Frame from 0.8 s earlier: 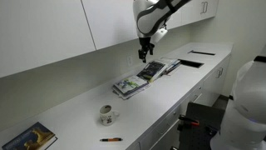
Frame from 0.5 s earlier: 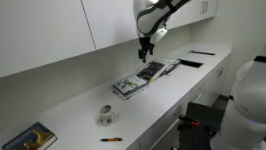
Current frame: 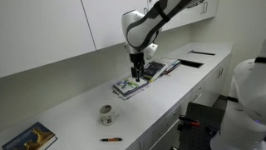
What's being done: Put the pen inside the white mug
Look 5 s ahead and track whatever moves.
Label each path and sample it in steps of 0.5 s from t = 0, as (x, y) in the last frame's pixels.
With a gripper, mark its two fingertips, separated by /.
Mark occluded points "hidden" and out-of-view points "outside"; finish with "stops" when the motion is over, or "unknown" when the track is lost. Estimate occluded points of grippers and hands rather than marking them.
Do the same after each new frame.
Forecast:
orange and black pen: (111, 140) (111, 140) (111, 140) (111, 140) (111, 140) (111, 140) (111, 140) (108, 136) (110, 130) (112, 126) (110, 123)
gripper: (142, 73)/(138, 81) (134, 103)/(134, 113) (128, 119)/(131, 131) (118, 127)/(121, 139) (110, 132)/(108, 146) (108, 135)/(106, 145) (106, 139)/(106, 141) (103, 138)/(103, 140) (104, 130)/(104, 131) (108, 124)/(109, 124) (109, 124)/(110, 124)

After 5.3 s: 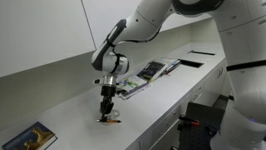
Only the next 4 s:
orange and black pen: (108, 121) (98, 113) (93, 106) (96, 99) (98, 105) (102, 106) (103, 108) (104, 110) (105, 113)
gripper: (104, 121)/(104, 122) (93, 111)/(94, 112) (90, 103)/(90, 104) (94, 96)/(94, 97) (95, 102)/(95, 103) (99, 103)/(99, 104) (99, 101)/(101, 107) (103, 97)/(105, 105) (107, 98)/(111, 106)

